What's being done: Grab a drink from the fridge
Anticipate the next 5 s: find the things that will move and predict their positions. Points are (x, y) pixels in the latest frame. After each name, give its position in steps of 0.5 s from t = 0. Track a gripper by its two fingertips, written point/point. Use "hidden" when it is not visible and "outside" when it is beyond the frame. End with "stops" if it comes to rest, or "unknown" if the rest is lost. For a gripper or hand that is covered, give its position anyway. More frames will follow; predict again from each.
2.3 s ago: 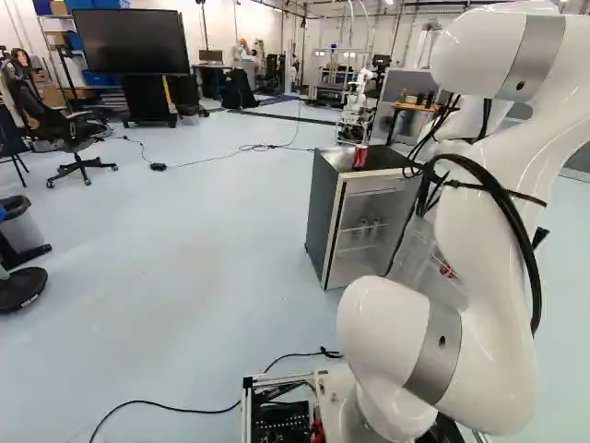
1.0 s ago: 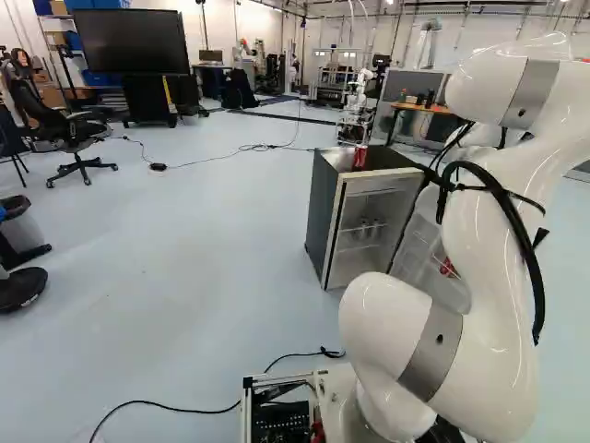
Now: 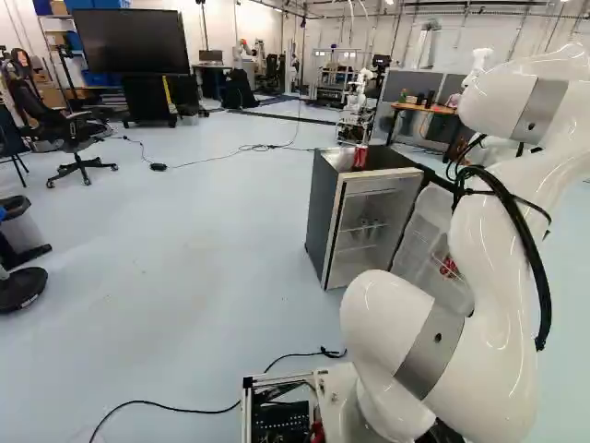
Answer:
mini fridge door: (442, 251) (442, 251) (442, 251) (442, 251) (442, 251) (442, 251) (442, 251) (441, 251) (434, 250) (421, 249) (396, 247)
robot's right gripper: (474, 176)/(513, 191) (472, 184)/(510, 199) (475, 189)/(514, 206) (476, 194)/(516, 212) (475, 196)/(515, 214) (480, 194)/(519, 212) (488, 199)/(528, 217) (481, 207)/(521, 227) (476, 211)/(517, 232) stops

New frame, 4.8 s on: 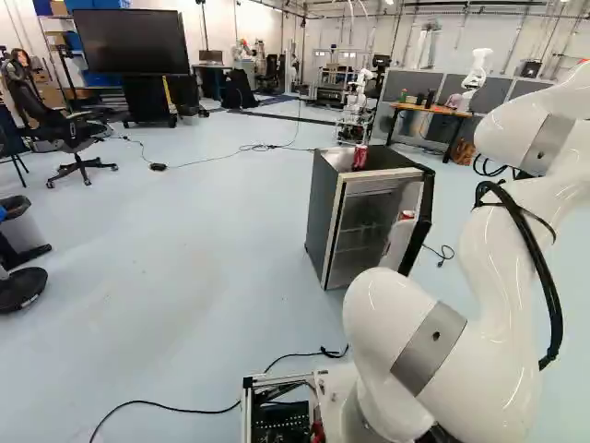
mini fridge door: (407, 248) (386, 245) (380, 240) (379, 235) stops
robot's right gripper: (474, 215)/(517, 236) (477, 214)/(522, 232) (479, 210)/(526, 224) (472, 213)/(519, 227) (463, 215)/(510, 230) (454, 216)/(502, 230) (445, 214)/(493, 228) (433, 220)/(479, 233) (418, 223)/(462, 235) (404, 225)/(445, 235) (387, 223)/(424, 231)

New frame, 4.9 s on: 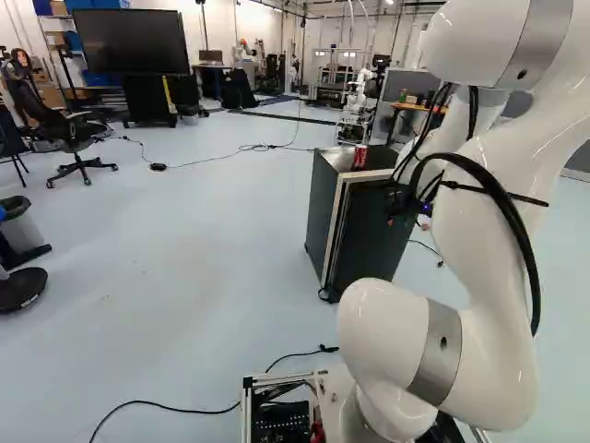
robot's right gripper: (390, 224)/(428, 232) (374, 220)/(408, 225) (365, 209)/(397, 213) (365, 207)/(397, 211) (364, 207)/(396, 211) (363, 206)/(395, 209) (364, 206)/(395, 209) (367, 205)/(400, 210) (368, 199)/(402, 204) (366, 188)/(402, 192) (362, 173)/(399, 176)

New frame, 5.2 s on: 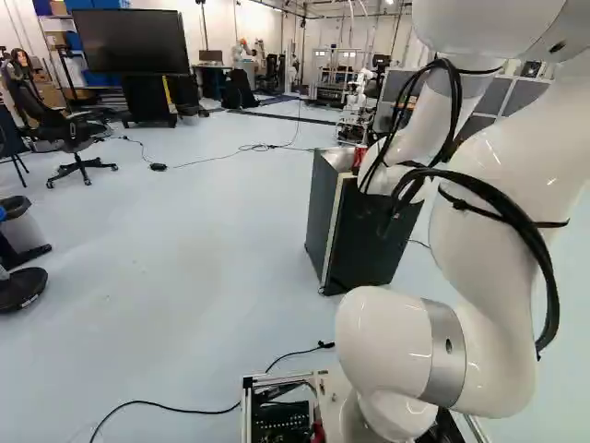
robot's right gripper: (359, 170)/(395, 172) (352, 165)/(387, 166) (348, 160)/(380, 161) (344, 156)/(375, 157) (348, 153)/(378, 154) (345, 151)/(375, 152) (351, 151)/(368, 151) (354, 146)/(365, 146) (355, 141)/(367, 141) stops

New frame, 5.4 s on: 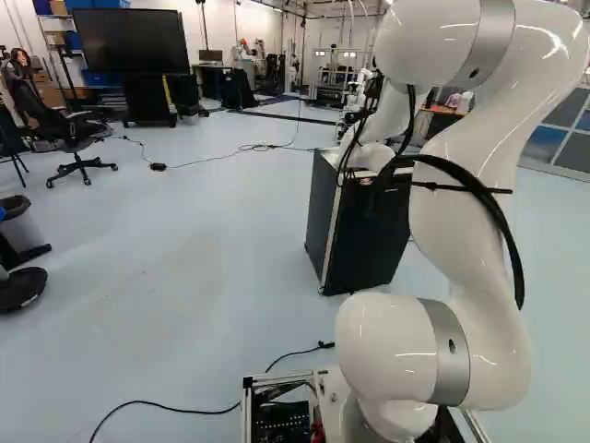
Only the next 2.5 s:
robot's right gripper: (347, 143)/(359, 143) (339, 147)/(351, 148) (329, 158)/(342, 158) (322, 173)/(335, 173) (318, 187)/(332, 187) (316, 195)/(331, 195)

